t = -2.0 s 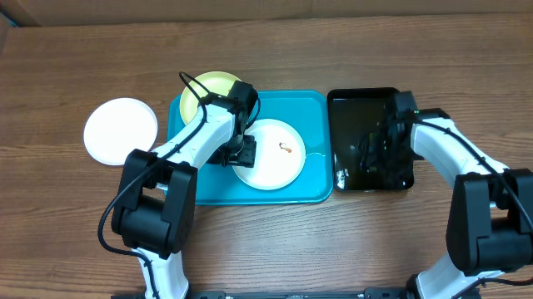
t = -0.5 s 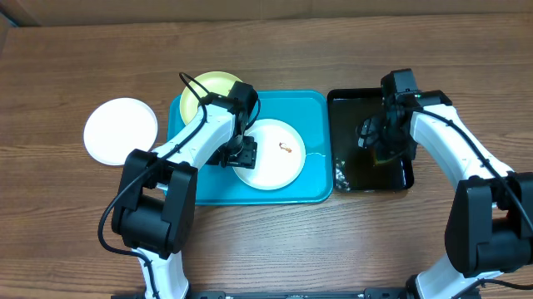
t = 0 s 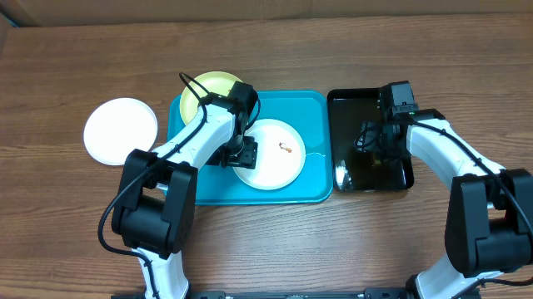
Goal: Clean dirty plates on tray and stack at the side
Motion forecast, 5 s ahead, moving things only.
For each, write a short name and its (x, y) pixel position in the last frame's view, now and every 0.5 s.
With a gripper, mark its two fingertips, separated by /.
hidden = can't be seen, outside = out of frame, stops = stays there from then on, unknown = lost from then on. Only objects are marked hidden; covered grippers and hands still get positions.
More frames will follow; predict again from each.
white plate: (269, 154) (269, 154) (269, 154) (270, 158) (271, 162) (273, 163) (277, 163) stops
yellow-green sponge: (376, 154) (372, 158) (373, 158) (372, 160) (371, 162) (371, 160) (372, 155) (354, 151) (315, 153) (305, 156) (303, 159)
robot's left gripper: (219, 163)/(246, 166) (219, 164)/(247, 166) (222, 166)/(244, 166) (234, 165)/(234, 165) (229, 166)/(240, 166) (236, 167)/(236, 167) (242, 166)/(242, 166) stops
robot's right gripper: (363, 147)/(389, 149) (361, 155)/(386, 157) (365, 153)/(387, 154) (358, 158)/(384, 160) (373, 159)/(374, 159) (377, 163)/(377, 163) (385, 151)/(385, 151) (347, 149)/(347, 149) (315, 153)/(315, 153) (311, 152)/(311, 152) (309, 158)/(309, 158)

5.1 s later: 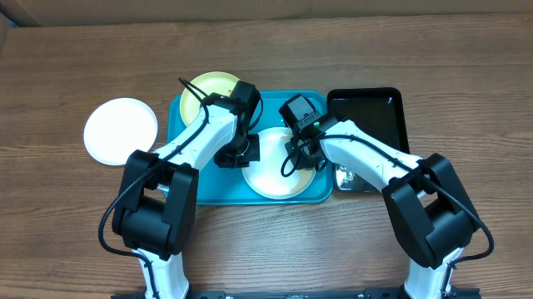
white plate: (279, 163) (279, 163) (279, 163) (279, 163) (279, 163) (280, 163) (280, 163) (282, 163) (282, 155) (287, 124) (303, 101)
yellow-green sponge: (303, 160) (301, 164) (291, 161) (281, 159) (320, 154) (359, 150) (375, 149) stops
robot's left gripper: (242, 165)/(243, 165) (242, 165)/(243, 165) (242, 165)/(243, 165) (242, 165)/(243, 165) (242, 165)/(243, 165) (241, 165)/(246, 165) (242, 166)/(246, 165) (243, 167)/(247, 166) (246, 161)/(246, 161) (249, 124)/(249, 124) (266, 101)/(266, 101)
robot's right gripper: (306, 159)/(307, 159) (300, 166)/(300, 166) (295, 166)/(296, 166) (283, 162)/(283, 162) (330, 137)/(330, 137) (375, 138)/(376, 138) (361, 141)/(398, 142) stops

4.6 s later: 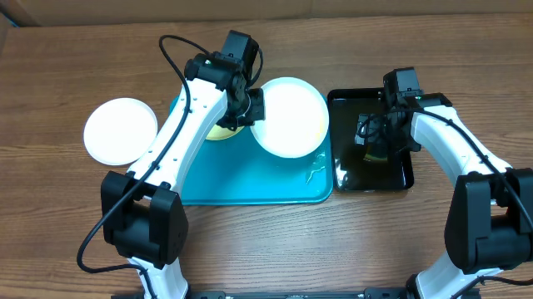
white plate: (289, 117) (306, 97) (331, 75) (369, 65) (362, 63) (339, 65) (277, 74) (154, 100) (117, 129) stops
robot's left gripper: (251, 119)/(251, 119) (269, 97)/(269, 97) (291, 75)/(291, 75) (322, 61)/(322, 61) (319, 54)/(319, 54) (312, 65)/(312, 65) (236, 71)/(236, 71) (109, 129)/(109, 128) (85, 156)/(85, 156) (88, 160)/(106, 135) (140, 135)/(162, 119)

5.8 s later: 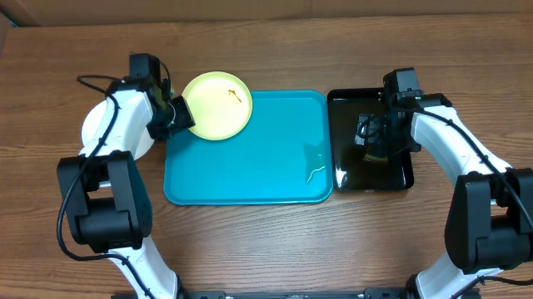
yellow plate: (216, 105) (222, 110) (229, 115) (235, 132) (239, 130) (240, 130) (245, 138) (252, 151) stops
yellow-green sponge: (376, 149) (376, 149) (376, 149) (376, 149) (376, 149) (376, 149) (374, 150) (372, 150) (370, 148) (368, 147) (365, 146)
robot's left gripper: (178, 131)/(193, 123) (193, 135)/(204, 130) (203, 144)/(209, 141) (204, 165)/(217, 161) (205, 145)/(220, 141) (193, 127)/(209, 125) (207, 139)/(210, 138) (207, 160)/(230, 155) (208, 152)/(233, 146) (211, 151)/(238, 147) (212, 148)/(238, 144)
robot's right gripper: (361, 143)/(399, 143) (361, 143)/(399, 143) (361, 143)/(399, 143) (361, 143)/(399, 143) (361, 143)/(399, 143) (360, 137)/(398, 138) (355, 146)/(392, 147) (369, 154)/(375, 155) (359, 143)/(381, 145) (355, 143)/(374, 145) (361, 139)/(367, 140)

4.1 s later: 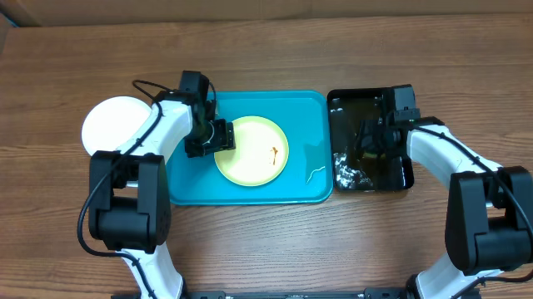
robot's left gripper: (210, 152)/(235, 147) (211, 151)/(238, 147) (212, 147)/(238, 143) (212, 146)/(239, 143) (212, 145)/(239, 142) (212, 145)/(238, 142) (221, 145)/(229, 144) (218, 159)/(228, 157) stops
robot's right gripper: (359, 141)/(379, 143) (350, 140)/(375, 143) (362, 140)/(365, 140) (353, 127)/(381, 130) (354, 133)/(376, 135) (355, 138)/(373, 139) (353, 151)/(377, 151) (359, 161)/(374, 161) (356, 161)/(379, 161) (354, 148)/(378, 147) (365, 155)/(365, 155)

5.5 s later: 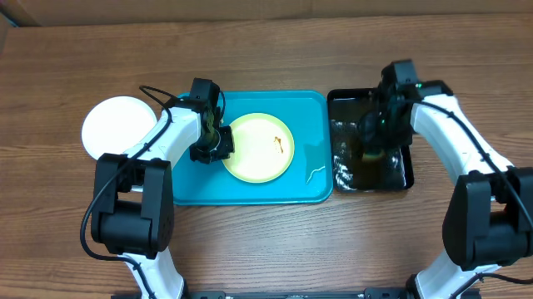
yellow-green sponge: (372, 146) (377, 143) (377, 142) (363, 140) (349, 138) (335, 135) (296, 145) (279, 151) (284, 142) (293, 127) (311, 118)
robot's right gripper: (372, 144)/(372, 144) (376, 141)/(376, 141) (376, 139)/(376, 139) (352, 135)/(352, 135) (359, 131)/(359, 131) (334, 134)/(334, 134) (294, 139)/(294, 139) (295, 146)/(295, 146) (286, 151)/(287, 151) (272, 158)/(272, 158) (326, 112)/(326, 112)

